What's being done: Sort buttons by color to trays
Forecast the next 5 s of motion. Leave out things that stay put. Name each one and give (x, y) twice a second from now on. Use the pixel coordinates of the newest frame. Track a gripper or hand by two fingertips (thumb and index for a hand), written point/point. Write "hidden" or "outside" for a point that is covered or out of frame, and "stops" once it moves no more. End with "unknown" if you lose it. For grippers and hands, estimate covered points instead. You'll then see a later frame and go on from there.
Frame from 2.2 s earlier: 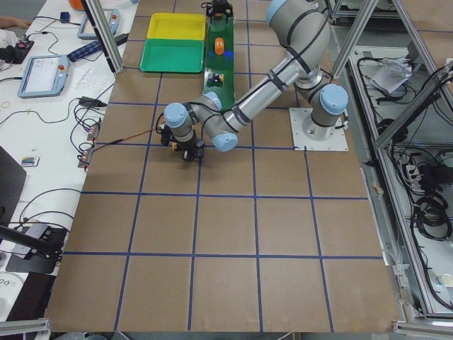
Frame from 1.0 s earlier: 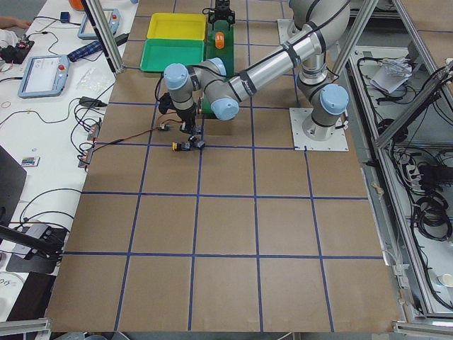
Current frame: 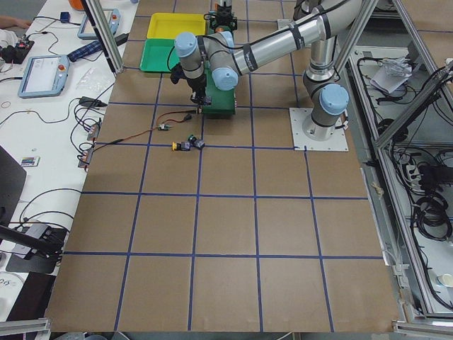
orange cylinder: (219, 35) (220, 33) (220, 31) (220, 29) (220, 27) (220, 25) (220, 24) (220, 22) (220, 20) (220, 18) hidden
green push button: (204, 100) (209, 96) (212, 95) (213, 102) hidden hidden hidden hidden (214, 85) (214, 82) (214, 80)
yellow push button: (181, 147) (181, 147) (181, 147) (181, 147) (181, 147) (181, 147) (181, 147) (181, 147) (181, 147) (185, 143) (195, 127)
robot's left gripper: (201, 104)/(204, 97) (208, 99)/(210, 92) (209, 99)/(211, 93) (212, 106)/(215, 96) (205, 105)/(210, 91) (187, 123)/(195, 108) (177, 142)/(183, 127) (175, 151)/(180, 136) (176, 155)/(181, 141) (179, 151)/(181, 144) (186, 132)/(188, 125)
robot's right gripper: (230, 37)/(215, 36) (227, 38)/(212, 37) (225, 33)/(210, 32) (226, 31)/(212, 31) (227, 32)/(213, 32) (228, 27)/(213, 27) (228, 28)/(213, 28) (228, 25)/(214, 25) (228, 26)/(214, 26) (227, 29)/(213, 27) (225, 32)/(213, 27)

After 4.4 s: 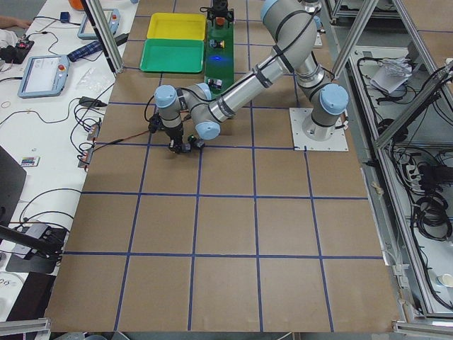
orange cylinder: (220, 18) hidden hidden hidden (224, 8) (224, 8) (226, 8) (228, 9) (230, 10) stops
yellow push button: (217, 44) hidden hidden hidden (217, 36) hidden hidden hidden hidden (216, 31) (210, 25)
green push button: (214, 83) (214, 81) (214, 79) (214, 77) hidden hidden (215, 68) (215, 65) (215, 63) (215, 60) (216, 58)
yellow push button: (182, 147) (192, 131) (203, 114) (211, 102) (212, 104) (213, 103) (213, 101) hidden hidden hidden hidden
robot's left gripper: (178, 152)/(181, 145) (183, 139)/(185, 132) (197, 114)/(200, 107) (207, 106)/(210, 99) (210, 107)/(212, 100) (208, 105)/(212, 96) (203, 101)/(209, 86) (196, 122)/(203, 108) (192, 141)/(200, 126) (195, 146)/(204, 131) (196, 149)/(203, 137)
robot's right gripper: (228, 28)/(213, 27) (226, 31)/(212, 27) (224, 35)/(214, 29) (224, 40)/(216, 33) (222, 40)/(215, 33) (223, 40)/(212, 34) (224, 38)/(211, 34) (226, 34)/(211, 32) (226, 33)/(211, 34) (225, 33)/(213, 35) (222, 33)/(216, 34)

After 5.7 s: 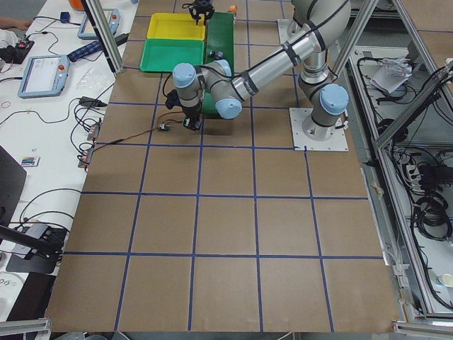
yellow push button: (200, 17) (194, 24) (188, 32) stops
green push button: (216, 55) hidden hidden hidden hidden (216, 43) (216, 41) (216, 39) hidden hidden (188, 30)
yellow push button: hidden hidden (214, 79) (214, 77) (214, 74) (214, 72) (215, 69) (215, 66) (215, 64) (215, 62) (215, 60)
green push button: (193, 125) (201, 113) (209, 101) (211, 98) (212, 98) (212, 97) (212, 95) (212, 92) (213, 89) (213, 86) (213, 84)
human hand: (28, 28)/(32, 24) (26, 32)/(26, 32) (24, 36)/(21, 40) stops
robot's left gripper: (194, 130)/(197, 123) (202, 110)/(204, 103) (214, 104)/(214, 98) (214, 104)/(215, 98) (216, 105)/(217, 92) (209, 93)/(210, 78) (208, 71)/(209, 56) (215, 59)/(216, 46) (214, 63)/(215, 49) stops
robot's right gripper: (204, 26)/(197, 26) (193, 25)/(186, 24) (201, 21)/(186, 18) (209, 19)/(196, 15) (219, 26)/(210, 20) (222, 33)/(217, 27) (220, 36)/(217, 30) (218, 43)/(216, 36) (217, 41)/(216, 38) (206, 37)/(205, 33) (190, 34)/(189, 30)

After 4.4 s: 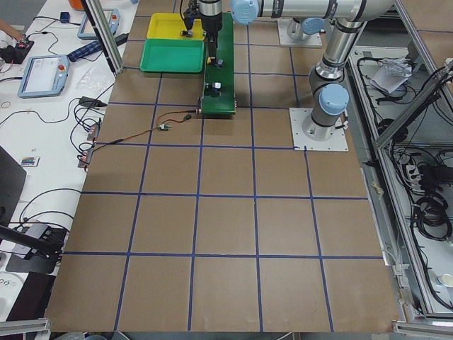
green push button: hidden (188, 30) (189, 42) (190, 56) stops
yellow push button: (215, 62) (215, 60) (215, 58) (215, 56) (215, 53) (215, 51) (215, 48) (216, 46) (216, 44) (216, 41) (216, 40)
green push button: (213, 87) (213, 85) (213, 82) (213, 79) (213, 76) (213, 73) (213, 70) (213, 67) (214, 64) (214, 62) (214, 59)
robot's right gripper: (211, 39)/(210, 35) (193, 34)/(192, 30) (189, 36)/(187, 31) (193, 35)/(190, 27) (203, 30)/(199, 21) (209, 25)/(207, 16) (215, 25)/(213, 16) (219, 28)/(219, 19) (220, 33)/(221, 24) (219, 39)/(222, 30) (219, 41)/(222, 32)

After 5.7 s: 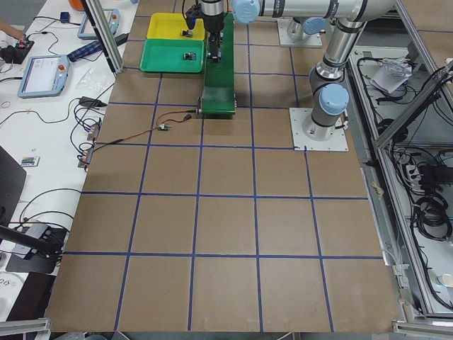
green push button: (214, 55) (214, 53) (214, 50) (214, 48) (214, 46) (214, 44) (214, 41) hidden hidden hidden hidden
robot's right gripper: (214, 42)/(216, 36) (207, 36)/(209, 32) (191, 24)/(193, 21) (188, 22)/(189, 17) (189, 22)/(192, 13) (200, 23)/(202, 13) (206, 27)/(208, 17) (210, 29)/(211, 20) (216, 31)/(216, 22) (218, 33)/(218, 24) (220, 35)/(220, 26)

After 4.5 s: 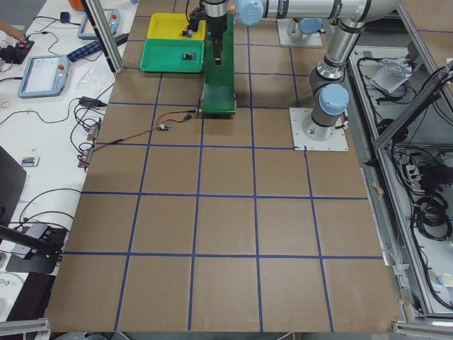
robot's right gripper: (218, 33)/(218, 24) (220, 35)/(220, 26) (218, 37)/(218, 28) (217, 36)/(217, 32) (212, 34)/(213, 30) (191, 36)/(191, 32) (184, 43)/(184, 38) (188, 38)/(187, 29) (198, 21)/(197, 11) (209, 2)/outside outside

